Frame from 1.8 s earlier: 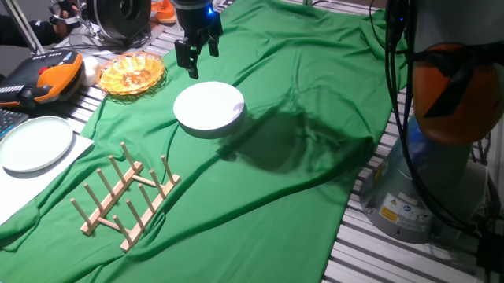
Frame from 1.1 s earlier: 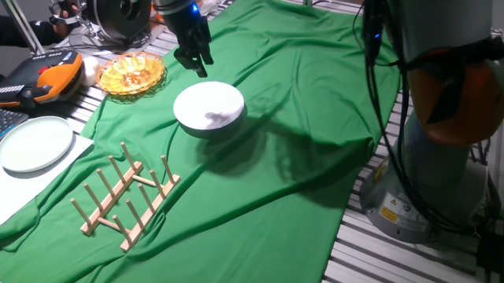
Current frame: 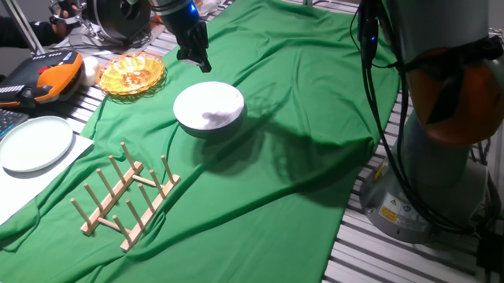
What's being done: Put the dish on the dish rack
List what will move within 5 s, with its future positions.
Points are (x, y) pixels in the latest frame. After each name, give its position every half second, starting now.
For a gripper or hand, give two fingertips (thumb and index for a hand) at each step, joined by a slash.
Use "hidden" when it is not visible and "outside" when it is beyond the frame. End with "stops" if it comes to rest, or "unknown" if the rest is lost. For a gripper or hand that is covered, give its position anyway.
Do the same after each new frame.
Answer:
robot gripper: (206, 72)/(209, 68) (206, 72)/(209, 68) (206, 72)/(209, 68) (206, 72)/(209, 68) (206, 72)/(209, 68) (206, 71)/(209, 68) (202, 76)/(206, 72) (195, 88)/(203, 77) (190, 100)/(201, 84) (188, 108)/(199, 92) (190, 105)/(197, 96)
human hand: (65, 13)/(75, 8) (65, 13)/(75, 8) (65, 13)/(75, 8) (56, 13)/(66, 7) (44, 11)/(53, 6) (34, 8)/(43, 3) (33, 10)/(42, 5) (32, 13)/(40, 8) (30, 15)/(38, 10) (30, 17)/(39, 13) (30, 14)/(39, 9)

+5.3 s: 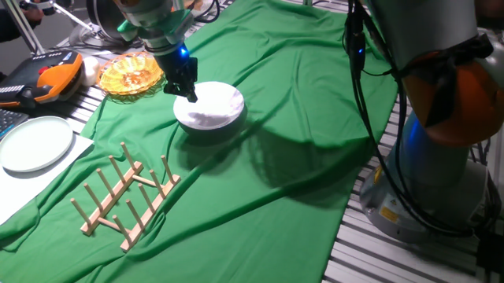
white dish: (209, 107) (209, 107) (209, 107) (209, 107) (209, 107) (209, 107) (209, 107) (209, 106) (207, 104) (204, 102) (202, 100)
robot gripper: (192, 102)/(195, 99) (190, 106)/(194, 101) (188, 109)/(193, 103) (185, 117)/(192, 106) (181, 127)/(191, 111) (183, 132)/(193, 113) (186, 134)/(195, 117) (188, 133)/(196, 119) (192, 128)/(195, 122) (191, 124)/(193, 119) (187, 112)/(189, 108)
human hand: (31, 11)/(39, 5) (30, 11)/(38, 5) (30, 11)/(37, 5) (30, 13)/(38, 8) (31, 18)/(39, 13) (33, 21)/(42, 15) (35, 22)/(45, 17) (36, 23)/(46, 18) (36, 22)/(46, 18) (34, 19)/(44, 14) (31, 12)/(40, 7)

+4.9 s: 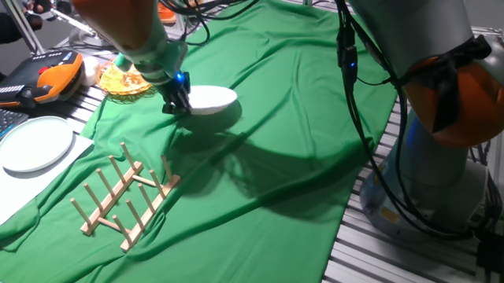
white dish: (202, 100) (201, 98) (200, 97) (198, 95) (197, 94) (197, 93) (196, 92) (194, 89) (191, 88) stops
robot gripper: (187, 113)/(190, 109) (186, 107)/(188, 104) (184, 102)/(186, 98) (183, 96)/(184, 92) (182, 93)/(183, 90) stops
human hand: (31, 13)/(40, 8) (30, 11)/(38, 6) (29, 9)/(37, 4) (28, 7)/(35, 2) (27, 7)/(34, 2) (27, 6)/(34, 2) (32, 6)/(40, 2) (42, 6)/(52, 2) (50, 5)/(62, 2) (56, 5)/(69, 2) (60, 5)/(71, 1)

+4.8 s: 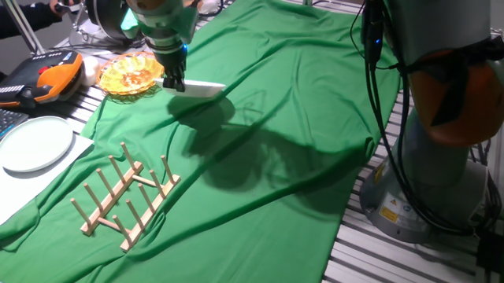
white dish: (190, 87) (188, 87) (187, 87) (187, 89) (183, 93) (178, 96) (173, 100) (163, 108) (152, 121) (148, 125) (146, 126)
robot gripper: (181, 91)/(183, 87) (181, 91)/(182, 87) (181, 91)/(182, 87) (181, 92)/(182, 88) (174, 94)/(175, 90) (165, 96)/(167, 92) (157, 98)/(158, 94) (141, 105)/(143, 101) (123, 118)/(126, 115) (117, 122)/(119, 118) (113, 123)/(116, 119)
human hand: (58, 5)/(71, 2) (62, 5)/(72, 1) (63, 5)/(73, 1) (61, 4)/(71, 1) (57, 3)/(65, 1) (52, 3)/(59, 0) (46, 2)/(54, 0) (39, 3)/(46, 0) outside outside outside

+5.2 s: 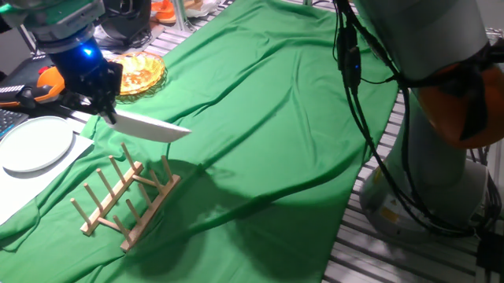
white dish: (145, 127) (142, 129) (140, 131) (135, 137) (130, 144) (126, 148) (128, 148) (130, 150) (130, 151) (132, 149) (137, 142)
robot gripper: (112, 123)/(114, 119) (111, 123)/(113, 119) (108, 123)/(111, 119) (100, 126)/(103, 122) (90, 130)/(93, 126) (84, 134)/(87, 130) (87, 134)/(90, 130) (89, 136)/(92, 132) (89, 136)/(92, 132) (92, 133)/(95, 129) (98, 125)/(101, 122)

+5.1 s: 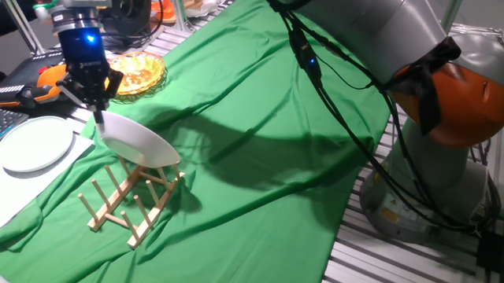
white dish: (138, 141) (143, 141) (145, 142) (147, 143) (149, 147) (148, 150) (142, 154) stops
wooden dish rack: (133, 197) (133, 197) (133, 197) (134, 198) (134, 199) (131, 202) (127, 208) stops
robot gripper: (99, 123)/(102, 120) (105, 122)/(108, 119) (107, 123)/(111, 120) (110, 124)/(113, 121) (112, 127)/(115, 124) (111, 131)/(114, 128) (109, 133)/(113, 128) (105, 133)/(116, 126) (104, 130)/(118, 122) (108, 117)/(117, 105) (112, 104)/(117, 88)

